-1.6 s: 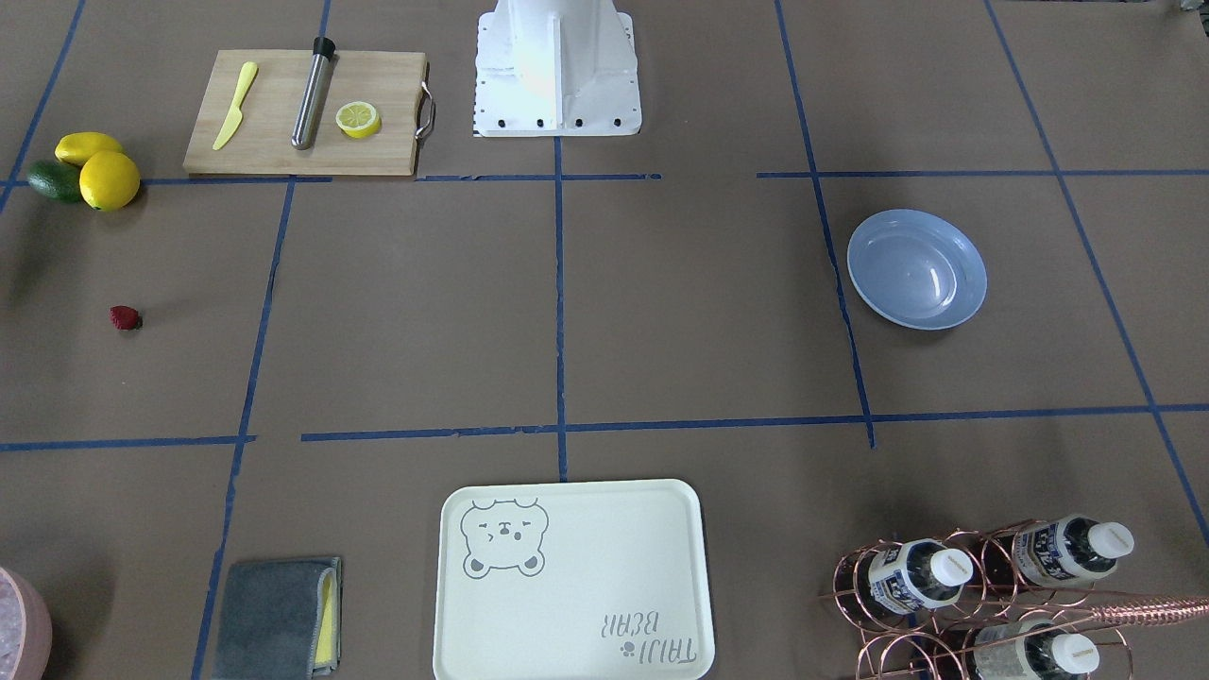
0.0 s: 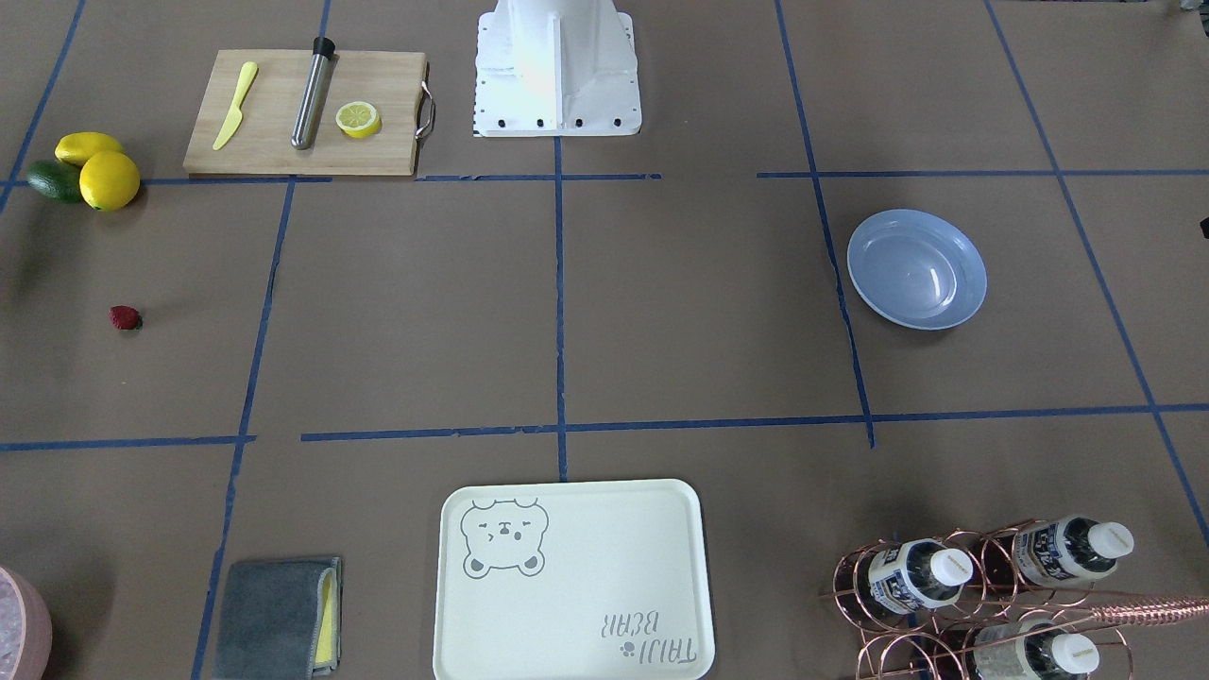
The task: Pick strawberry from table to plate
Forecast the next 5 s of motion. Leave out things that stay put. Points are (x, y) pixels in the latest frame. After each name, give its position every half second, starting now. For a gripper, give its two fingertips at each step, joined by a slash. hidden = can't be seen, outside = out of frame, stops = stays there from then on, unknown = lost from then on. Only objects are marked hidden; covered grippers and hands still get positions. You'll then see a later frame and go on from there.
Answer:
blue plate: (916, 268) (916, 268) (916, 268) (916, 268) (916, 268) (903, 265) (874, 258) (833, 251) (744, 241) (677, 256) (609, 271)
robot's left gripper: outside (1136, 284)/(1071, 258) (1031, 295)/(977, 261) (1010, 302)/(960, 267) (1002, 306)/(956, 272) (992, 303)/(960, 280) (964, 288)/(962, 286) (901, 270)/(899, 269) (748, 244)/(745, 244) (656, 251)/(654, 251) (629, 265)/(627, 265)

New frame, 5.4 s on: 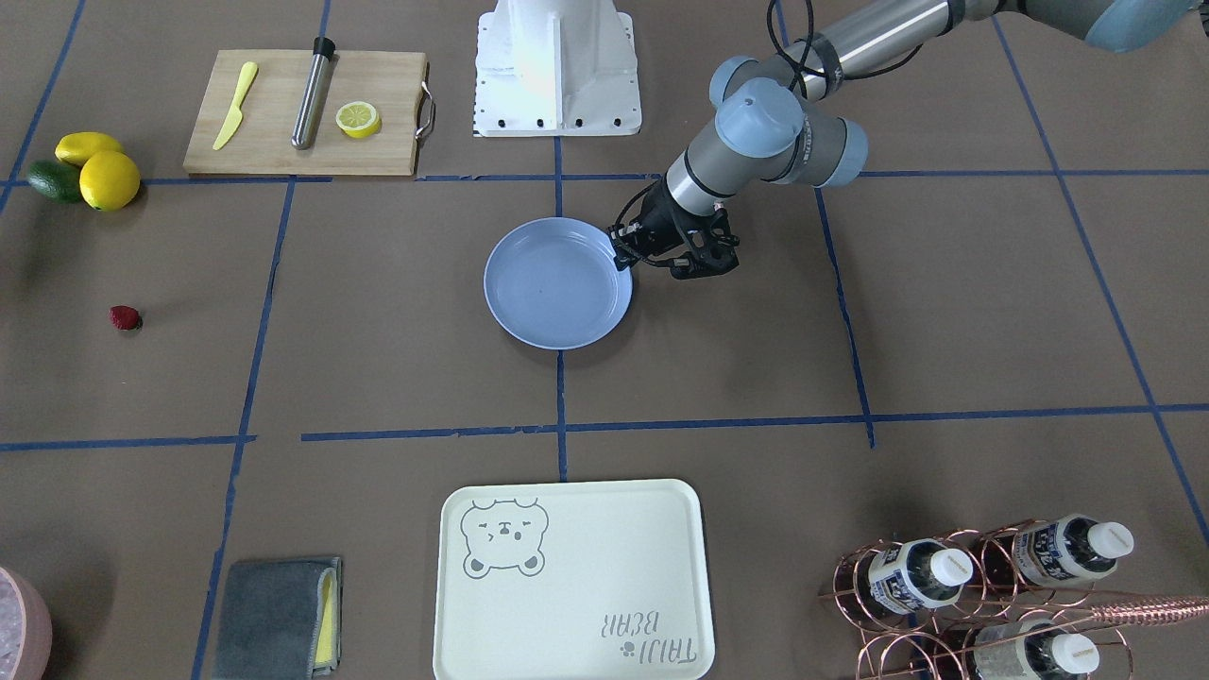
red strawberry: (125, 317) (125, 317) (125, 317) (125, 317) (125, 317) (125, 317) (125, 317) (142, 316) (229, 309) (316, 303) (412, 299)
robot's left gripper: (624, 265)/(621, 265) (622, 262)/(618, 263) (645, 259)/(620, 262) (657, 254)/(631, 255) (655, 250)/(630, 251) (655, 248)/(628, 249) (655, 249)/(628, 249) (655, 248)/(628, 249) (668, 244)/(641, 244) (747, 259)/(720, 258) (878, 283)/(847, 278)
robot's right gripper: outside outside outside (29, 315)/outside (114, 325)/(49, 332) (147, 316)/(84, 322) (153, 321)/(105, 326) (143, 328)/(118, 330) (159, 319)/(137, 322) (282, 315)/(262, 316) (450, 302)/(430, 302)

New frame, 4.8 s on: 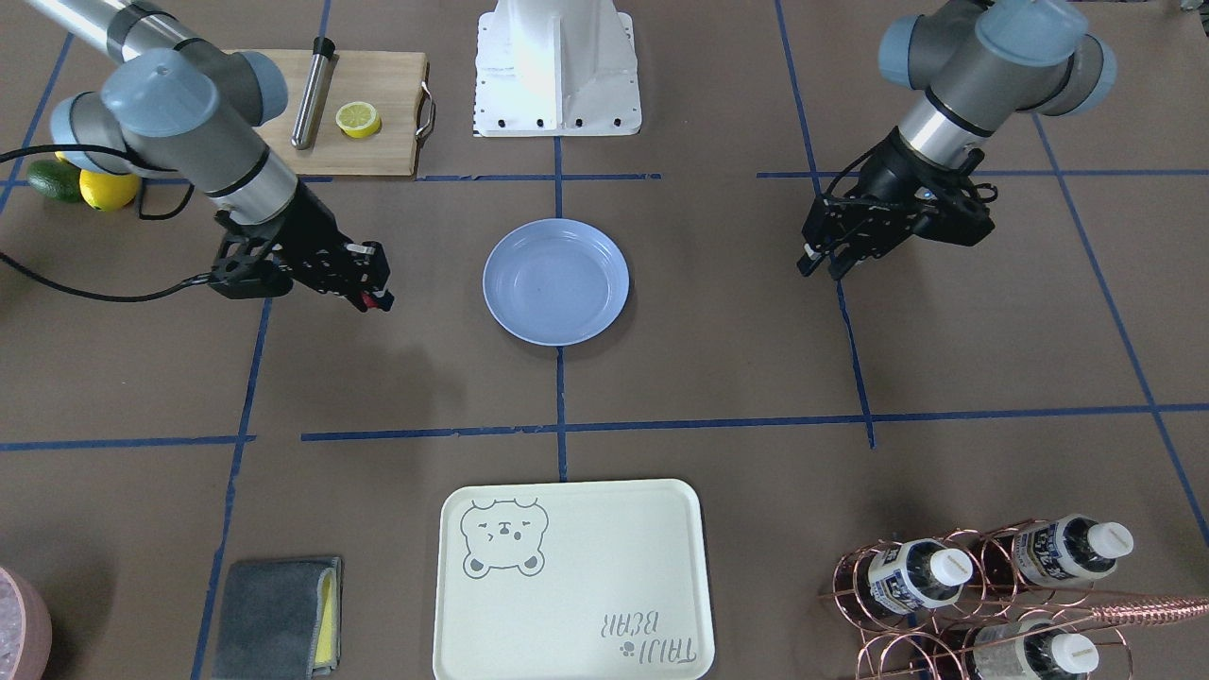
red strawberry: (372, 298) (484, 300) (563, 298) (564, 290) stops
robot's left gripper: (834, 277)/(804, 274) (910, 286)/(878, 280) (912, 286)/(880, 280) (911, 286)/(878, 280) (911, 286)/(878, 281) (911, 286)/(877, 281) (911, 286)/(877, 280) (912, 283)/(878, 276) (977, 281)/(941, 269) (1129, 280)/(1088, 267) outside
robot's right gripper: (389, 307)/(370, 308) (532, 303)/(511, 301) (575, 310)/(554, 307) (574, 302)/(553, 299) (565, 297)/(544, 293) (565, 294)/(543, 290) (578, 289)/(527, 279) (520, 262)/(458, 252) (315, 270)/(245, 268) (61, 308)/outside outside

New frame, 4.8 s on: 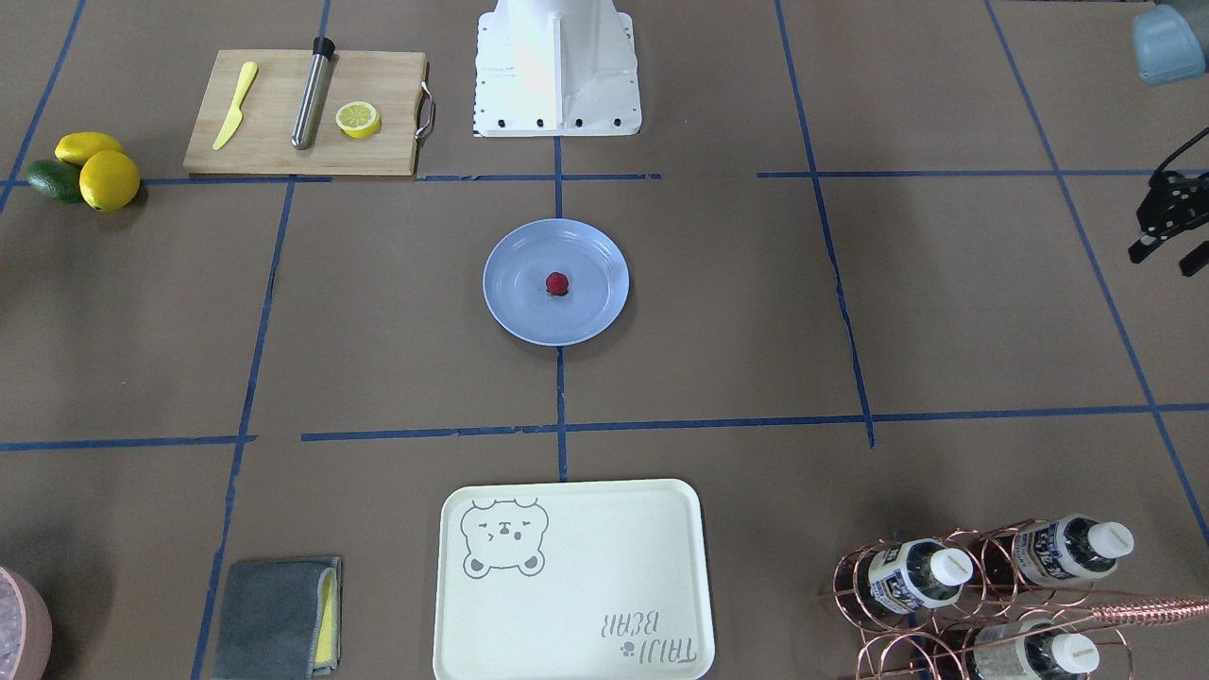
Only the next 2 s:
robot's left gripper: outside/(1185, 255) outside outside outside outside

